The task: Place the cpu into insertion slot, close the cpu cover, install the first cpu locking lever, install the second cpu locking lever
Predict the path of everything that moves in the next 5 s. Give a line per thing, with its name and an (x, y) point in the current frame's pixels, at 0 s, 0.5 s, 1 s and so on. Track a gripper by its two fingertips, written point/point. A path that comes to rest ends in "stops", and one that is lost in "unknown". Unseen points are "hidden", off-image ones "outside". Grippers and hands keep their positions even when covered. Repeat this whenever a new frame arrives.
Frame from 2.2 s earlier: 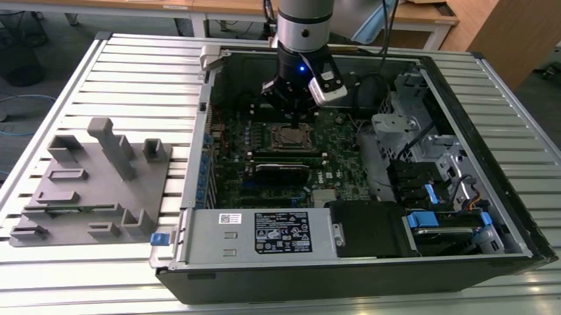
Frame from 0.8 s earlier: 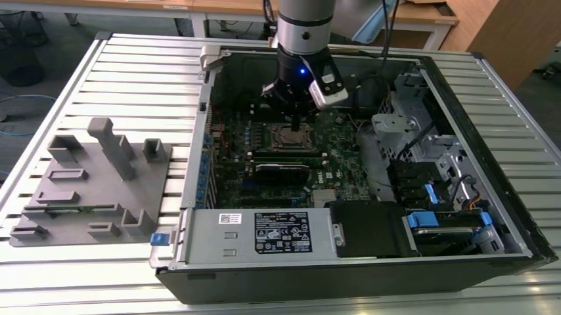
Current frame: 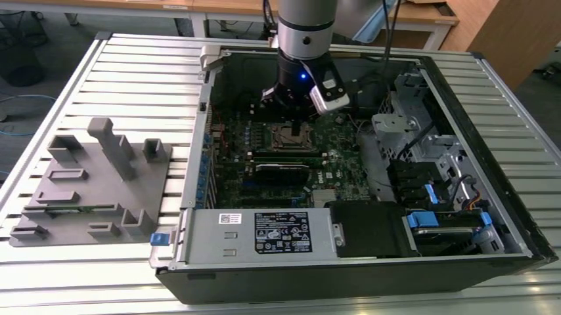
gripper: (297, 140)/(296, 140) (297, 142)/(296, 142) (297, 142)/(297, 142) (297, 142)/(297, 142) (297, 142)/(297, 142) (297, 142)/(297, 142) (296, 142)/(296, 142) (291, 143)/(291, 143) (290, 144)/(290, 144) (288, 146)/(288, 146) (286, 147)/(286, 147)

